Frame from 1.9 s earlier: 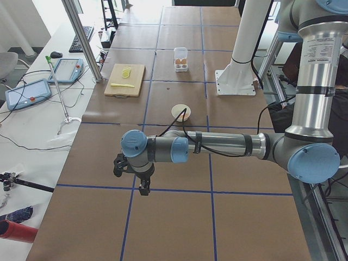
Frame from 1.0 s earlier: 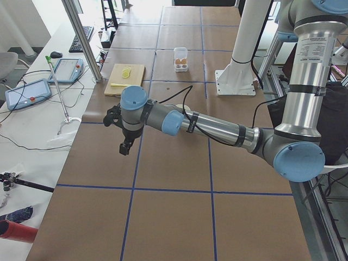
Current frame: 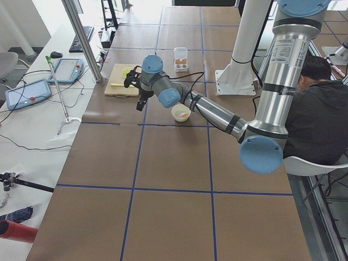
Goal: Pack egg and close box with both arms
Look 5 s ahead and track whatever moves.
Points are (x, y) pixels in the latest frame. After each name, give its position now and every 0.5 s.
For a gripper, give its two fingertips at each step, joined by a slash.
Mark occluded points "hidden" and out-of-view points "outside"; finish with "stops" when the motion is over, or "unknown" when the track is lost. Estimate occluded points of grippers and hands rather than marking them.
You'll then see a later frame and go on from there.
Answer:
brown egg: (184, 115) (184, 115) (184, 115) (184, 115) (183, 115) (183, 115) (182, 115) (182, 115) (181, 111) (180, 107) (179, 104)
robot's left gripper: (141, 110)/(148, 97) (165, 107)/(165, 94) (181, 112)/(177, 102) (182, 115)/(178, 106) (183, 117)/(180, 109) (184, 117)/(181, 110) (184, 119)/(181, 111) (184, 119)/(181, 112) (184, 119)/(181, 112) (183, 118)/(181, 113) (181, 110)/(179, 105)

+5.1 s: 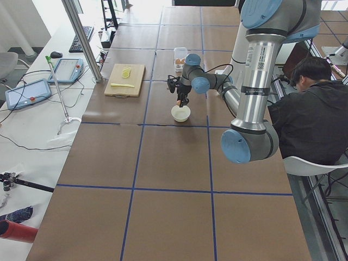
brown egg: (179, 103) (177, 87) (175, 72) (176, 63) (178, 61) (178, 61) (178, 61) (178, 61) hidden hidden hidden
robot's left gripper: (181, 108)/(179, 102) (172, 88)/(170, 82) (172, 74)/(171, 68) (177, 65)/(177, 59) (178, 64)/(180, 59) (180, 64)/(181, 59) (180, 66)/(183, 56) (178, 62)/(181, 52) (170, 64)/(174, 54) (162, 70)/(167, 60) (146, 77)/(154, 68)
robot's right gripper: (174, 2)/outside (174, 2)/outside (174, 1)/outside (174, 1)/outside (173, 1)/outside (173, 1)/outside (173, 1)/outside (173, 1)/outside (172, 2)/outside (170, 14)/(171, 12) (175, 29)/(176, 28)

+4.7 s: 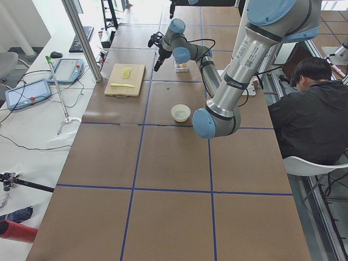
robot's left gripper: (156, 71)/(162, 62) (141, 80)/(150, 72) (131, 85)/(141, 77) (127, 90)/(139, 83) (127, 94)/(139, 87) (129, 109)/(140, 101) (131, 126)/(142, 116) (126, 142)/(139, 132) (121, 165)/(137, 154) (131, 192)/(146, 178) (137, 199)/(149, 182)
robot's right gripper: (172, 20)/(173, 18) (179, 33)/(179, 32) (183, 45)/(183, 45) (182, 58)/(182, 58) (183, 63)/(183, 63) (181, 60)/(181, 60) (170, 45)/(171, 44) (164, 32)/(163, 27) (170, 14)/(167, 8) (177, 5)/(175, 1) (177, 4)/(176, 0)

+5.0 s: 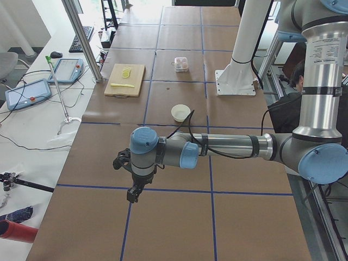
robot's left gripper: (136, 199)/(149, 183) (146, 187)/(154, 169) (151, 187)/(155, 169) (148, 188)/(151, 169) (144, 186)/(147, 166) (145, 186)/(147, 165) (146, 185)/(147, 165) (146, 185)/(147, 164) (146, 184)/(147, 164) (144, 183)/(146, 163) (143, 182)/(144, 162)

